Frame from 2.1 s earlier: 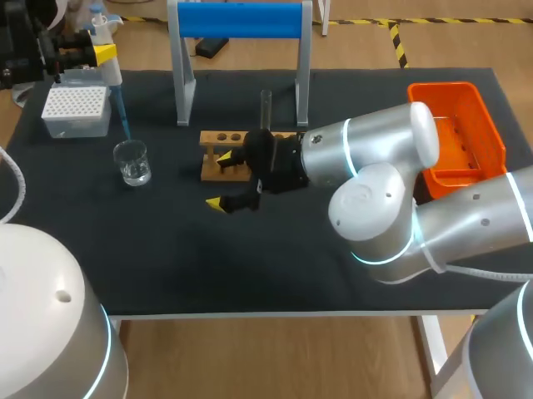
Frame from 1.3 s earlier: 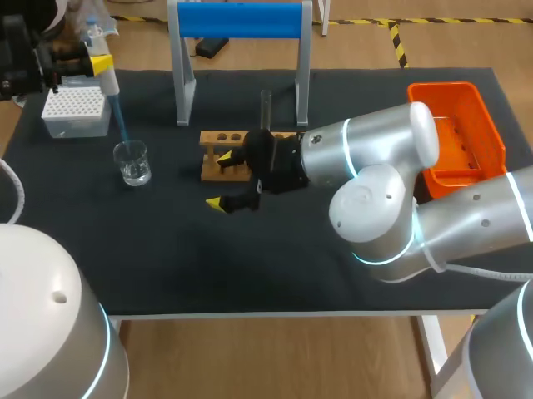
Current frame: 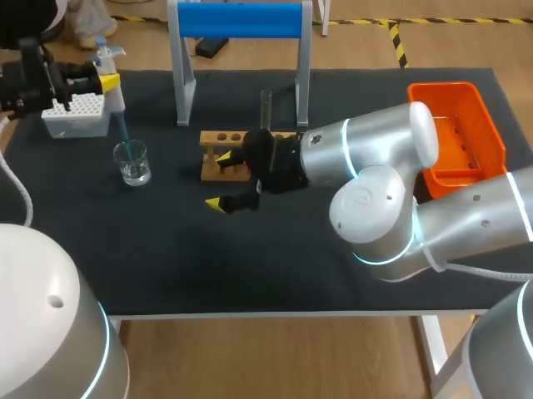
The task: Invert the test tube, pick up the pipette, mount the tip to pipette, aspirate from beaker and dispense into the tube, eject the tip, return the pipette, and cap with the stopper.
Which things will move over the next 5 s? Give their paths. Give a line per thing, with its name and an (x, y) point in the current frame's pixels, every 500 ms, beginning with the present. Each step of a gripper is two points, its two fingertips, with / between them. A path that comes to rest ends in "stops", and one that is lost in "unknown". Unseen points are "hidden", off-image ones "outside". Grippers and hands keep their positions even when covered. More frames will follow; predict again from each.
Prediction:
white and blue pipette with tip: (114, 98) (116, 103) (119, 108) (118, 108) (117, 107) (117, 107) (117, 107) (118, 109) (119, 110) stops
robot's left gripper: (115, 69)/(119, 76) (118, 74)/(122, 81) (120, 80)/(124, 87) (118, 79)/(122, 86) (118, 79)/(122, 85) (118, 79)/(122, 85) (118, 79)/(122, 85) (121, 79)/(125, 86) (120, 80)/(125, 88) (121, 81)/(126, 88) (123, 84)/(127, 91)

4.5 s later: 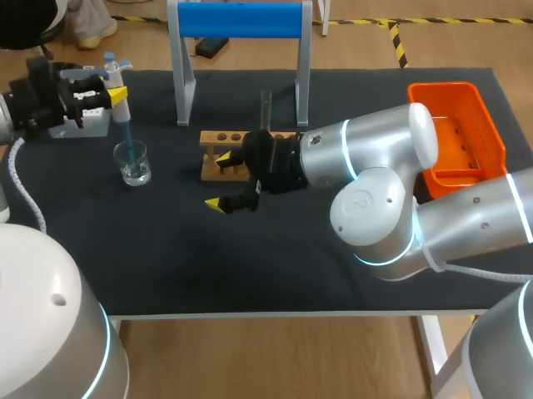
robot's right gripper: (205, 203)/(214, 167) (205, 203)/(214, 167) (205, 203)/(214, 167) (205, 203)/(214, 167) (208, 200)/(216, 164) (217, 161)/(222, 124) (234, 103)/(235, 68) (201, 64)/(200, 41) (165, 39)/(165, 39) (138, 40)/(138, 40) (120, 52)/(120, 52)

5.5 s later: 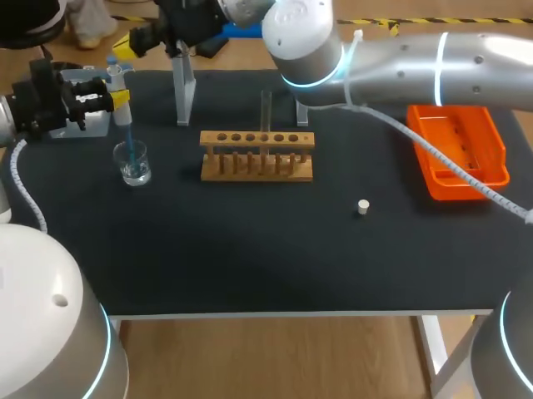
robot's right gripper: (113, 55)/(113, 55) (108, 57)/(108, 57) (105, 58)/(105, 58) (106, 61)/(106, 61) (107, 65)/(107, 65) (106, 65)/(106, 65) (116, 52)/(117, 38) (188, 66)/(187, 34) (272, 85)/(269, 53) (313, 104)/(308, 72) (300, 125)/(295, 93)

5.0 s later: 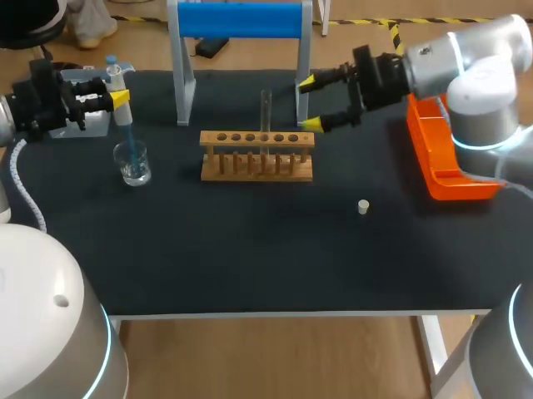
white and blue pipette with tip: (122, 113) (122, 113) (122, 113) (122, 113) (122, 113) (122, 113) (122, 113) (122, 113) (122, 111) (119, 99) (117, 83)
robot's left gripper: (123, 84)/(128, 91) (123, 84)/(128, 91) (123, 84)/(128, 91) (123, 84)/(128, 91) (123, 84)/(128, 91) (123, 84)/(128, 91) (123, 84)/(128, 91) (123, 84)/(128, 91) (123, 84)/(128, 91) (123, 72)/(128, 80) (118, 53)/(124, 62)
robot's right gripper: (300, 125)/(295, 93) (287, 128)/(283, 97) (274, 126)/(269, 96) (263, 121)/(260, 91) (257, 124)/(253, 93) (253, 122)/(249, 91) stops

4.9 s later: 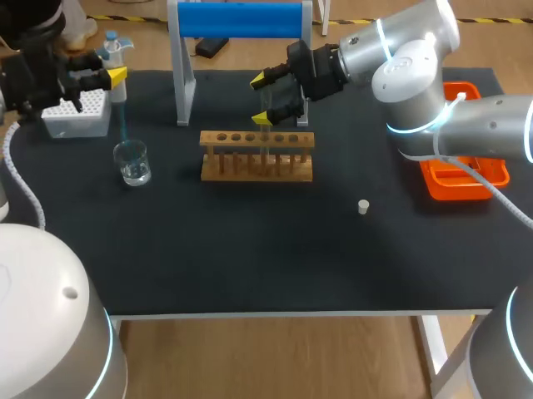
white and blue pipette with tip: (117, 90) (141, 53) (174, 13) (231, 3) (240, 3) (241, 3) (253, 3) (263, 5) (262, 11) stops
robot's left gripper: (120, 60)/(126, 69) (129, 28)/(135, 37) outside outside outside outside outside outside outside outside outside

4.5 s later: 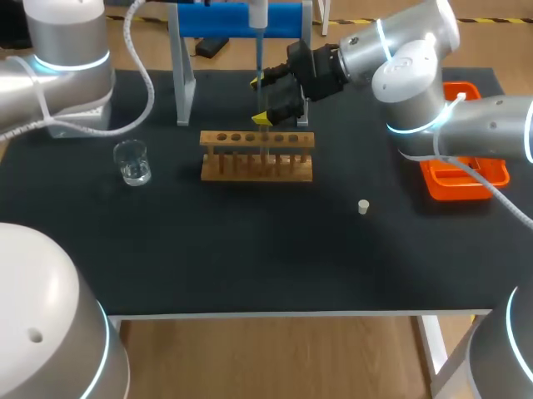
white and blue pipette with tip: (258, 15) (260, 13) (262, 11) (264, 14) (262, 17) (259, 19) (263, 21) (263, 24) (264, 28) (265, 31) (265, 35)
robot's left gripper: outside outside outside outside outside outside outside outside outside outside/(275, 3) (274, 1)/(275, 8)

